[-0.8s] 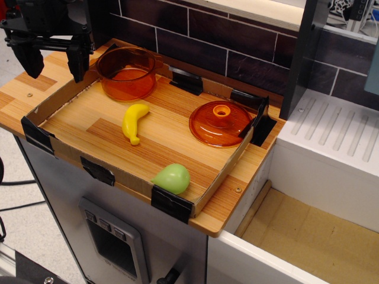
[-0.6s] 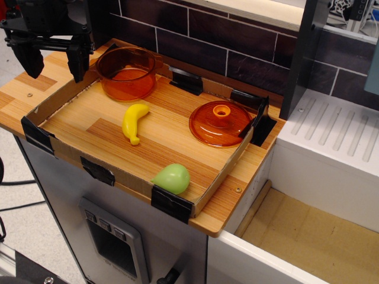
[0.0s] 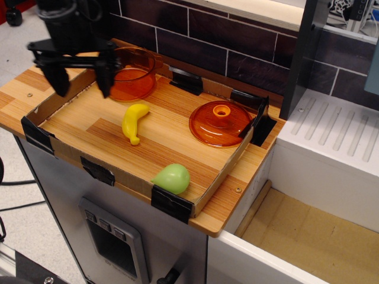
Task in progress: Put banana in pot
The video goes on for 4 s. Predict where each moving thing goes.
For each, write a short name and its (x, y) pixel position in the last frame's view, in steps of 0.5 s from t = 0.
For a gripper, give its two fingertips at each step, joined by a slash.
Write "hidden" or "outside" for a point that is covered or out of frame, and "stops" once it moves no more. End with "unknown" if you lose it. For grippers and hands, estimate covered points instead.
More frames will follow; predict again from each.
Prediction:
yellow toy banana: (131, 121) (133, 121) (139, 122) (146, 121) (145, 95) (141, 59) (128, 55) (115, 63) (115, 74)
black robot gripper: (63, 95)/(106, 97) (97, 115)/(141, 114) (119, 129)/(161, 130) (135, 133)/(161, 135) (134, 108)/(157, 107) (130, 74)/(154, 70) (117, 70)/(140, 66) (105, 74)/(130, 68) (107, 60)/(148, 53)

